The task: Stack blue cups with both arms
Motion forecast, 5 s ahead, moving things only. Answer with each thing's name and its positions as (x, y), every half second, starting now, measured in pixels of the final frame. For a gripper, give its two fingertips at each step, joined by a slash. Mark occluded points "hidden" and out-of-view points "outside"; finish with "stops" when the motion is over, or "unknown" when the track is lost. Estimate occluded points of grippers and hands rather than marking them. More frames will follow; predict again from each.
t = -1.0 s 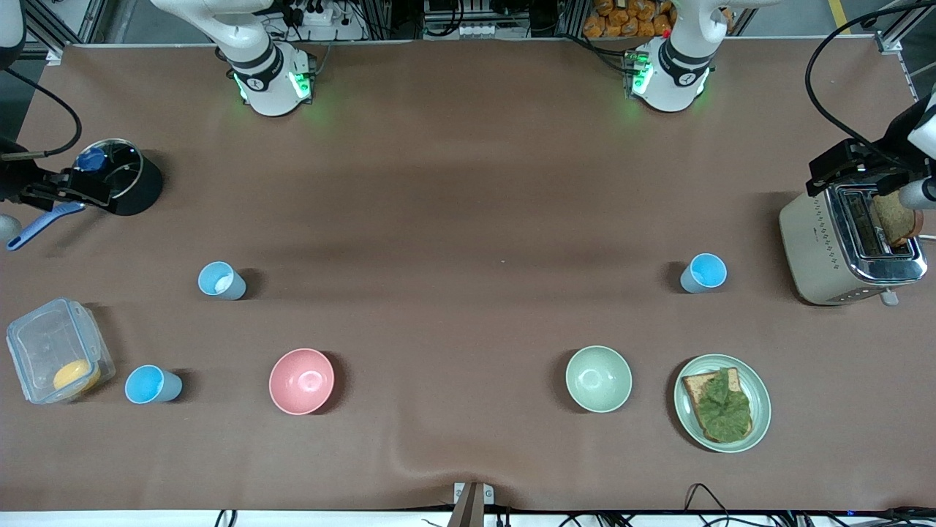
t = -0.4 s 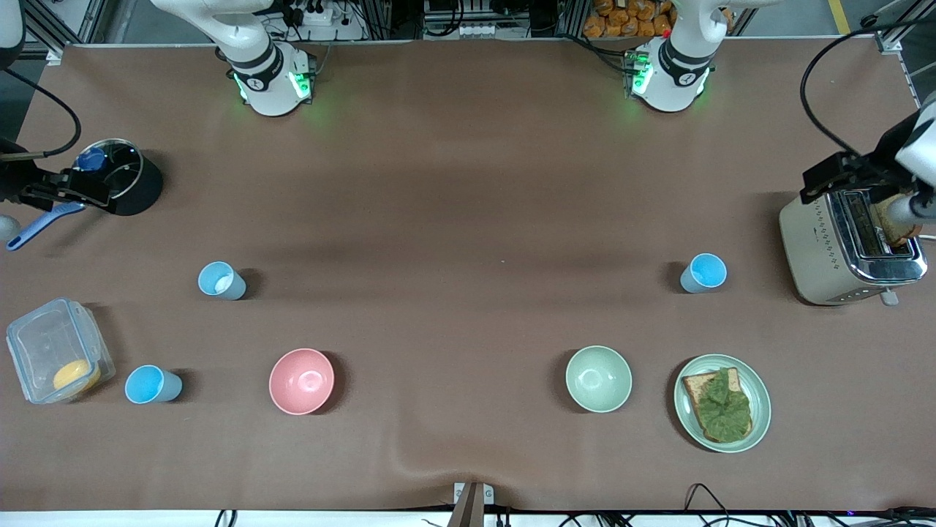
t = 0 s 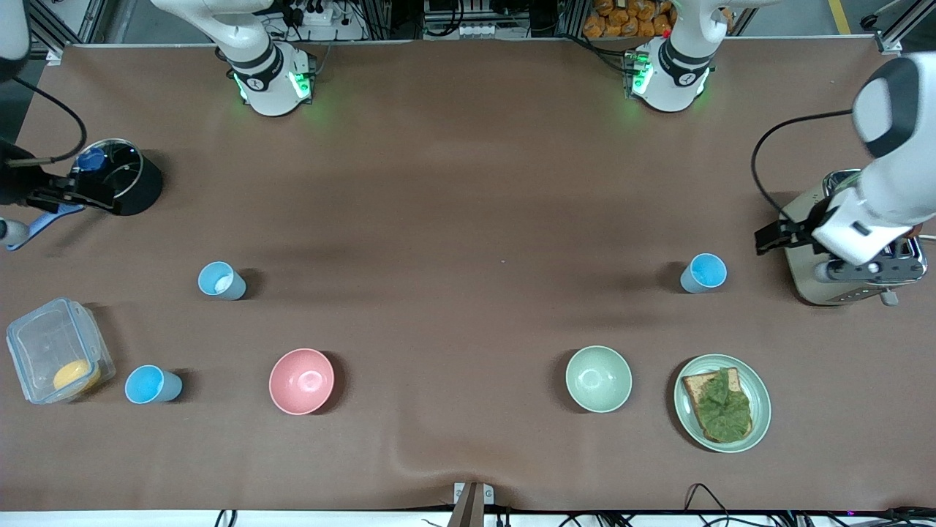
pale blue cup: (221, 280) (221, 280) (221, 280) (221, 280) (222, 280) (230, 283) (299, 274) (389, 265) (427, 263) stops
bright blue cup: (703, 272) (703, 272) (703, 272) (703, 272) (703, 273) (697, 279) (692, 284) (678, 266) (632, 249) (596, 241) (546, 233)
robot's left gripper: (762, 251)/(814, 249) (726, 259)/(771, 258) (719, 258)/(761, 258) (713, 264)/(753, 265) (703, 270)/(733, 271) (711, 280)/(713, 281) (710, 288)/(711, 288) (697, 269)/(698, 269) (649, 250)/(650, 250) (615, 243)/(616, 243) (561, 232)/(562, 231)
robot's right gripper: (61, 209)/(118, 210) (119, 248)/(168, 245) (181, 276)/(223, 272) (208, 282)/(247, 277) (224, 279)/(242, 277) (234, 281)/(235, 280) (308, 270)/(309, 270) (402, 259)/(403, 259) (438, 260)/(439, 260) (434, 259)/(455, 264) (375, 262)/(414, 275)

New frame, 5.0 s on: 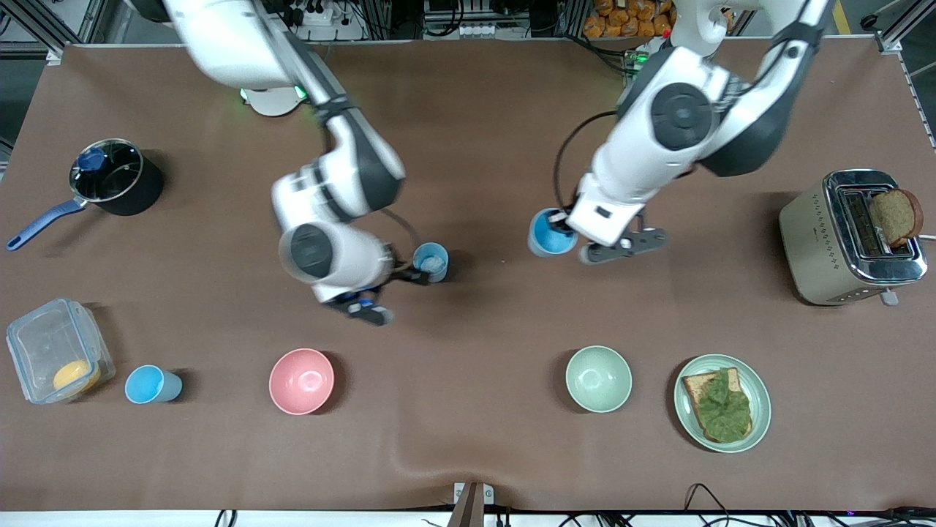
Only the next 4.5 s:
bright blue cup: (551, 233) (482, 237) (435, 237) (426, 246) (427, 254) stops
robot's left gripper: (567, 233)/(568, 232) (497, 235)/(499, 235) (450, 232)/(451, 231) (438, 237)/(439, 237) (443, 248)/(445, 247) (443, 277)/(467, 263) (532, 293)/(574, 269) (650, 282)/(703, 265) (743, 242)/(804, 239) (763, 202)/(824, 203)
robot's right gripper: (383, 261)/(423, 274) (249, 270)/(292, 277) (164, 273)/(209, 277) (61, 213)/(113, 220) (59, 181)/(112, 187) (57, 190)/(113, 195) (58, 197)/(114, 202) stops

